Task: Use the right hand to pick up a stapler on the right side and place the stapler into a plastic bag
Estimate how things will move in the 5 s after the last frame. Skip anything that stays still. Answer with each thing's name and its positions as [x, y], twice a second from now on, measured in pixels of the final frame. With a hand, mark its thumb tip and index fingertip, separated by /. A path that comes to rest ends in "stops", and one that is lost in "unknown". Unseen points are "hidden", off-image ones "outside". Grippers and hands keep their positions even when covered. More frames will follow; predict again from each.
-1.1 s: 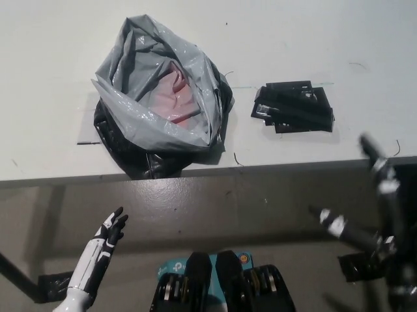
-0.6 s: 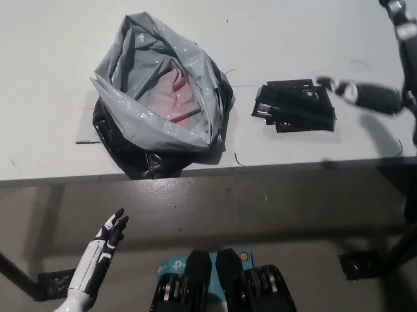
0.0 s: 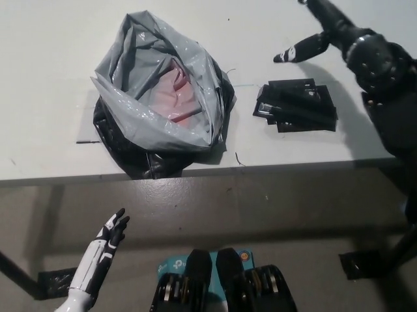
black stapler: [294, 109] [294, 109] [294, 109] [293, 111] [291, 112] [291, 112] [291, 112] [289, 109] [263, 55] [225, 29] [157, 13]
right robot hand: [274, 60]/[293, 0] [267, 110]/[271, 47] [271, 133]/[273, 80] [272, 124]/[281, 88] [271, 115]/[286, 90] [270, 114]/[286, 90] [270, 114]/[286, 90] [269, 108]/[285, 84] [255, 36]/[276, 1] [226, 18]/[243, 0] [153, 1]/[173, 0]

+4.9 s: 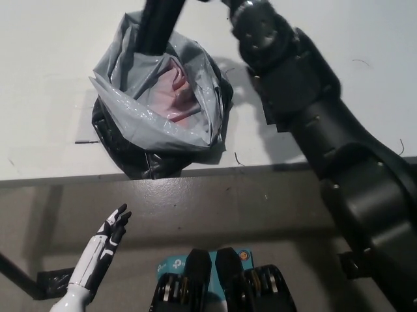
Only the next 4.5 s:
black stapler: [164, 9] [132, 30] [157, 84] [155, 99] [157, 105] [155, 109] stops
left robot hand: [124, 228]/[126, 205] [125, 226]/[128, 202] [126, 224]/[128, 199] [126, 218]/[128, 194] [126, 218]/[128, 194] [128, 219]/[130, 195] stops
right robot hand: [160, 0]/[179, 0] [125, 3]/[147, 0] [142, 57]/[150, 25] [136, 92]/[145, 37] [130, 75]/[135, 10] [147, 12]/[180, 0] [217, 8]/[265, 0] [262, 84]/[310, 39] [276, 209]/[313, 137] [278, 252]/[308, 198]

